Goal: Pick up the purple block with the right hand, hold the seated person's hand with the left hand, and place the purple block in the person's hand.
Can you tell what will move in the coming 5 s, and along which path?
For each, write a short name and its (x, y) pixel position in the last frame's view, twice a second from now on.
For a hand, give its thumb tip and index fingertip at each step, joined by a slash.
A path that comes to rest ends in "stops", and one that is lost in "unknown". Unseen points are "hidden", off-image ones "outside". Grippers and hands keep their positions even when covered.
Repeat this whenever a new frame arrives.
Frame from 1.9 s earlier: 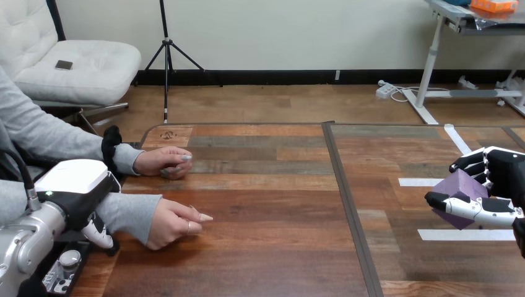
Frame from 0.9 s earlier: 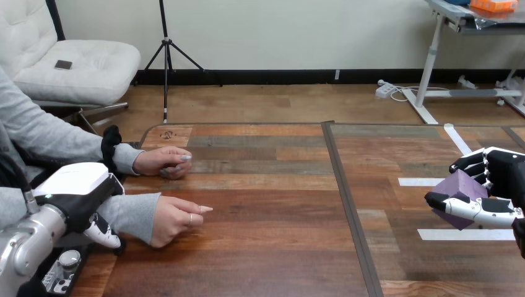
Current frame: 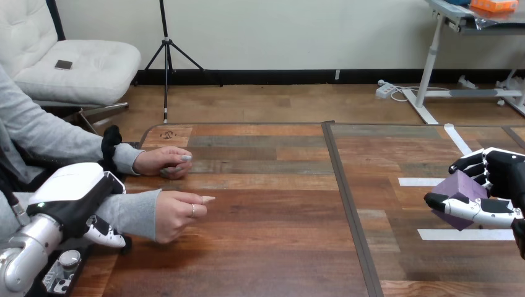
purple block: (459, 199) (458, 200) (455, 198) (452, 195) (448, 192) (438, 187) (421, 182) (394, 183) (376, 182) (358, 178) (339, 177)
left robot hand: (127, 248)/(120, 194) (132, 248)/(124, 195) (142, 242)/(133, 190) (153, 236)/(142, 185) (162, 231)/(151, 181) (169, 227)/(157, 179) (175, 227)/(162, 181) (180, 227)/(167, 181) (186, 225)/(174, 179) (194, 220)/(180, 175) (201, 211)/(187, 166)
right robot hand: (426, 198)/(450, 170) (425, 199)/(449, 171) (422, 196)/(446, 168) (419, 194)/(443, 166) (415, 192)/(440, 163) (405, 187)/(430, 156) (390, 182)/(414, 152) (364, 184)/(388, 153) (347, 183)/(370, 153) (330, 179)/(351, 149) (312, 178)/(332, 148)
human hand on the right: (213, 199)/(205, 211) (217, 196)/(211, 211) (225, 184)/(229, 215) (233, 172)/(248, 220) (241, 161)/(264, 223) (248, 157)/(273, 222) (253, 158)/(278, 223) (258, 158)/(283, 225) (264, 155)/(293, 230) (270, 148)/(302, 232) (276, 137)/(308, 227)

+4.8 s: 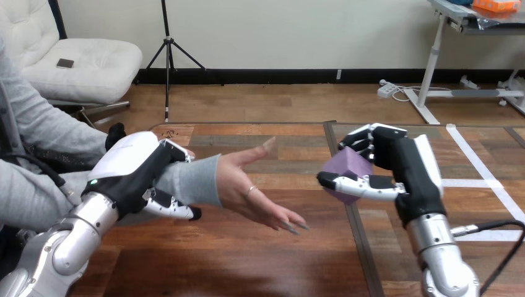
purple block: (346, 176) (327, 179) (305, 178) (287, 178) (284, 175) (280, 172) (279, 171) (279, 172) (279, 173) (279, 177) (280, 181)
left robot hand: (199, 213)/(185, 168) (204, 208)/(190, 162) (208, 205)/(194, 161) (212, 203)/(197, 159) (212, 202)/(198, 159) (213, 201)/(199, 159) (214, 202)/(200, 159) (215, 202)/(200, 159) (215, 202)/(201, 160) (218, 207)/(206, 161) (227, 218)/(221, 164)
right robot hand: (319, 176)/(340, 147) (300, 180)/(320, 149) (277, 182)/(297, 147) (259, 183)/(278, 145) (256, 180)/(274, 143) (251, 177)/(270, 140) (249, 176)/(268, 139) (250, 176)/(269, 139) (251, 176)/(268, 139) (249, 179)/(259, 137) (250, 182)/(252, 136)
human hand on the right: (274, 139)/(307, 226) (280, 135)/(310, 228) (286, 139)/(307, 221) (290, 145)/(304, 213) (286, 151)/(295, 205) (278, 147)/(280, 206) (276, 147)/(279, 205) (277, 147)/(279, 205) (280, 146)/(279, 206) (286, 146)/(280, 207) (289, 148)/(279, 211)

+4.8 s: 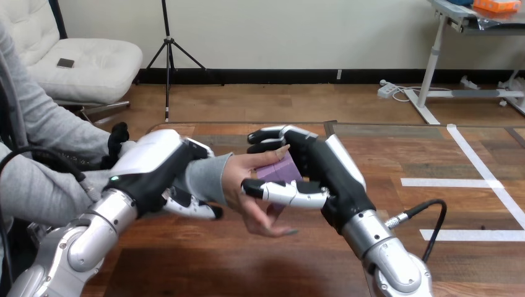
purple block: (279, 178) (282, 185) (288, 191) (273, 198) (245, 207) (217, 216) (200, 219) (189, 218) (185, 217) stops
left robot hand: (221, 213)/(212, 162) (236, 226)/(233, 167) (243, 205)/(242, 160) (235, 195)/(241, 156) (217, 191)/(235, 156) (199, 187)/(228, 155) (186, 191)/(222, 162) (177, 201)/(217, 174) (168, 201)/(212, 170) (163, 197)/(212, 165) (163, 194)/(212, 165)
right robot hand: (244, 185)/(249, 138) (259, 179)/(255, 134) (296, 164)/(270, 129) (322, 162)/(284, 133) (342, 169)/(297, 143) (363, 176)/(311, 153) (379, 183)/(322, 161) (392, 190)/(331, 167) (403, 191)/(340, 167) (410, 191)/(343, 163) (412, 190)/(345, 162)
human hand on the right: (288, 147)/(280, 208) (290, 148)/(277, 216) (294, 156)/(300, 236) (277, 168)/(293, 241) (245, 182)/(267, 234) (214, 197)/(241, 228) (197, 202)/(223, 223) (190, 201)/(210, 218) (187, 201)/(202, 212) stops

